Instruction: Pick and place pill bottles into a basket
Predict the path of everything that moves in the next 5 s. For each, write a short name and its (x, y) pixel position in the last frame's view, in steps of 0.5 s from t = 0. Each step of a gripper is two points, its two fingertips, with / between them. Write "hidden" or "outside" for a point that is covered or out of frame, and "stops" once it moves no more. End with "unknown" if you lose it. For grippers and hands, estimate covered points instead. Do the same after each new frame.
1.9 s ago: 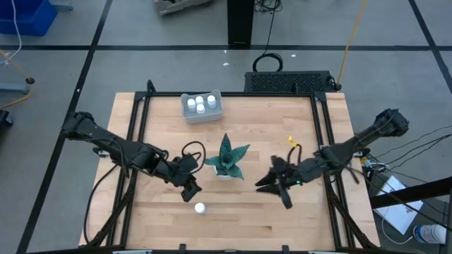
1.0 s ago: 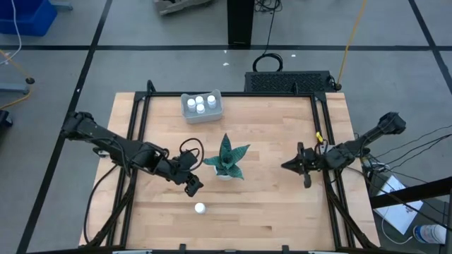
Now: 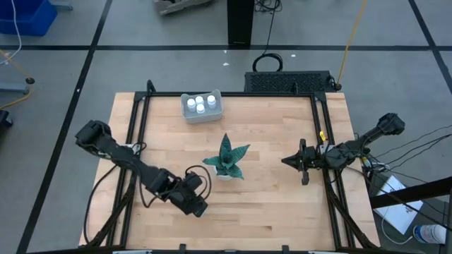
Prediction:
white pill bottle: hidden hidden hidden (201, 205) (205, 204) (208, 205) hidden hidden hidden (153, 189) (155, 191)
robot's left gripper: (197, 194)/(205, 202) (195, 199)/(203, 207) (196, 201)/(204, 209) (196, 206)/(203, 214) (194, 204)/(202, 212) (202, 198)/(213, 201) (208, 200)/(218, 203) (195, 197)/(201, 202) (175, 197)/(179, 204) (147, 187)/(149, 195) (148, 191)/(150, 199)

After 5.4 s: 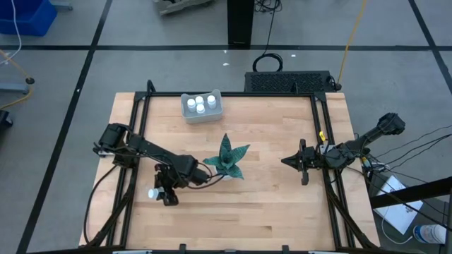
white pill bottle: (157, 193) (162, 202) (185, 204) (198, 154) (189, 103) (187, 84) (210, 92) (227, 98) (228, 98) (232, 100) (232, 102)
robot's left gripper: (152, 191)/(155, 199) (158, 200)/(161, 207) (184, 204)/(186, 208) (203, 155)/(204, 159) (198, 101)/(195, 102) (194, 80)/(192, 78) (222, 90)/(221, 88) (232, 97)/(233, 96) (231, 95)/(232, 94) (237, 100)/(237, 98) (238, 103)/(238, 102)
robot's right gripper: (282, 161)/(282, 161) (282, 161)/(282, 161) (282, 161)/(282, 161) (282, 161)/(282, 161) (282, 159)/(282, 159) (302, 121)/(302, 121) (286, 122)/(285, 121) (258, 111)/(250, 118) (244, 108)/(237, 114) (240, 109)/(233, 115) (238, 108)/(233, 113)

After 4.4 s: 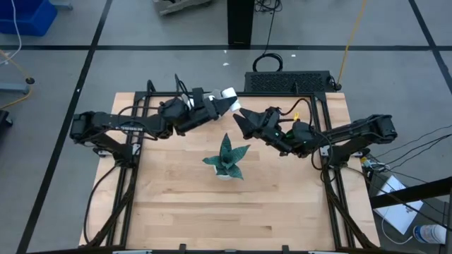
white pill bottle: (232, 99) (232, 102) (232, 104) (230, 108) (236, 106) (253, 135) (265, 171) (260, 191) (254, 194) (266, 195) (312, 190)
robot's left gripper: (237, 99)/(237, 98) (238, 102)/(238, 101) (238, 104)/(238, 103) (238, 105)/(239, 103) (231, 94)/(231, 94) (207, 103)/(211, 106) (229, 149)/(231, 148) (244, 180)/(245, 178) (242, 187)/(244, 185) (236, 182)/(236, 181) (232, 184)/(231, 185)
robot's right gripper: (240, 109)/(233, 115) (238, 108)/(233, 114) (237, 109)/(234, 112) (235, 112)/(233, 114) (240, 111)/(238, 112) (256, 130)/(257, 129) (274, 174)/(272, 173) (268, 193)/(266, 192) (258, 191)/(256, 190) (272, 194)/(273, 192) (311, 193)/(317, 190)

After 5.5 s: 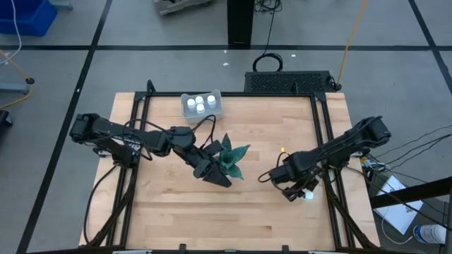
white pill bottle: (306, 194) (302, 193) (302, 195) (302, 195) (302, 195) (302, 195) (299, 189) (297, 186) (296, 185) (295, 185) (293, 191)
robot's left gripper: (231, 185)/(230, 186) (232, 184)/(230, 186) (237, 175)/(236, 177) (241, 158)/(242, 161) (242, 152)/(243, 154) (242, 147)/(244, 148) (242, 150)/(244, 150) (242, 152)/(243, 152) stops
robot's right gripper: (307, 195)/(312, 191) (300, 196)/(308, 189) (289, 187)/(301, 179) (298, 186)/(306, 177) (308, 207)/(315, 197) (298, 210)/(308, 202) (294, 202)/(303, 194) (293, 194)/(302, 188) (291, 187)/(302, 180) (290, 181)/(298, 176) (286, 189)/(291, 185)

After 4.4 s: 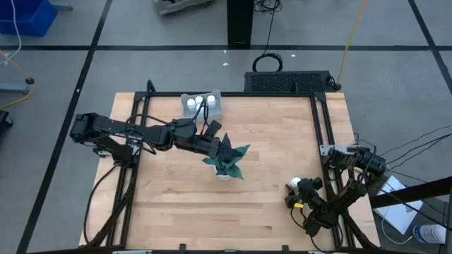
white pill bottle: (295, 184) (293, 190) (291, 195) (276, 201) (257, 206) (251, 203) (249, 203) (248, 202) (244, 196) (236, 183) (207, 122)
robot's left gripper: (242, 155)/(243, 155) (242, 154)/(243, 155) (243, 154)/(242, 155) (249, 155)/(244, 163) (241, 180)/(243, 179) (243, 189)/(248, 187) (249, 194)/(253, 192) (250, 199)/(255, 198) (251, 196)/(253, 196) (240, 180)/(240, 180) (212, 111)/(217, 116)
robot's right gripper: (290, 180)/(300, 174) (287, 188)/(293, 184) (280, 203)/(281, 198) (275, 204)/(269, 202) (251, 217)/(246, 215) (244, 215)/(240, 213) (242, 214)/(238, 212) (239, 210)/(236, 208) (238, 205)/(235, 203) (248, 205)/(242, 201) (274, 199)/(266, 197)

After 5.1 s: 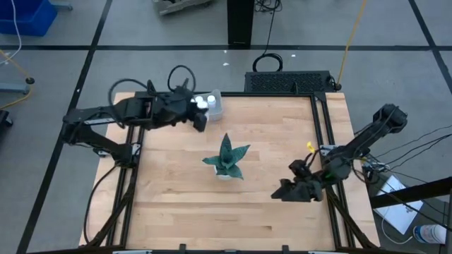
white pill bottle: (201, 108) hidden hidden (207, 106) (210, 109) stops
robot's left gripper: (202, 105)/(208, 109) (201, 97)/(207, 100) (202, 98)/(207, 100) (208, 104)/(213, 107) (209, 105)/(215, 109) (207, 103)/(215, 108) (205, 98)/(212, 103) (199, 119)/(199, 120) (196, 159)/(195, 163) (186, 164)/(184, 167) (174, 157)/(173, 160)
robot's right gripper: (280, 199)/(271, 197) (286, 178)/(277, 178) (285, 164)/(277, 167) (283, 162)/(276, 165) (282, 160)/(276, 163) (282, 160)/(276, 163) (282, 160)/(276, 160) (278, 160)/(279, 158) (284, 171)/(283, 168) (295, 158)/(295, 155) (298, 155)/(297, 152)

